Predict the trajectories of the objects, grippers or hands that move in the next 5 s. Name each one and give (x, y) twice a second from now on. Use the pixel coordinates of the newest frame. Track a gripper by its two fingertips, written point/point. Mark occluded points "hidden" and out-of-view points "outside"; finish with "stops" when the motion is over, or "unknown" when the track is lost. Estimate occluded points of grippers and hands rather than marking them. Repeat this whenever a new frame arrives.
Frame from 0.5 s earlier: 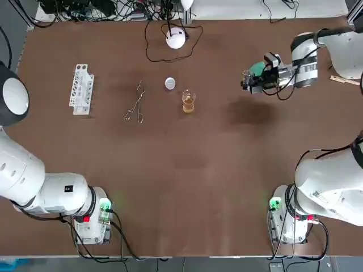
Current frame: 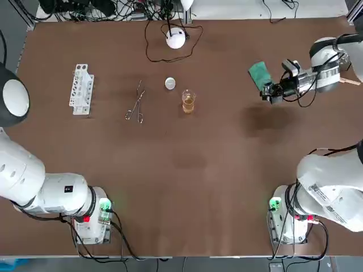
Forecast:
empty clear glass beaker: (267, 90) (271, 94) (275, 98) (278, 101) (278, 103) (281, 107) (280, 113) (278, 115) stops
right gripper: (261, 91)/(265, 99) (265, 95)/(269, 103) (269, 99)/(273, 108) (272, 102)/(276, 111) (272, 104)/(277, 112) (274, 108)/(279, 117) (273, 112)/(278, 121) (272, 114)/(277, 123) (270, 114)/(277, 125) (269, 113)/(277, 126) (270, 109)/(278, 124)

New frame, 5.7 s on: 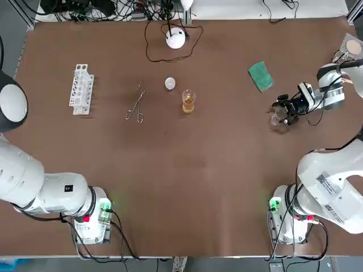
right gripper: (272, 105)/(281, 122) (275, 100)/(284, 116) (275, 97)/(285, 110) (276, 89)/(286, 100) (281, 69)/(290, 77) (284, 59)/(290, 65) (288, 49)/(291, 52) (283, 45)/(287, 47) (274, 41)/(286, 42) (286, 24)/(302, 25) (304, 11)/(324, 12)

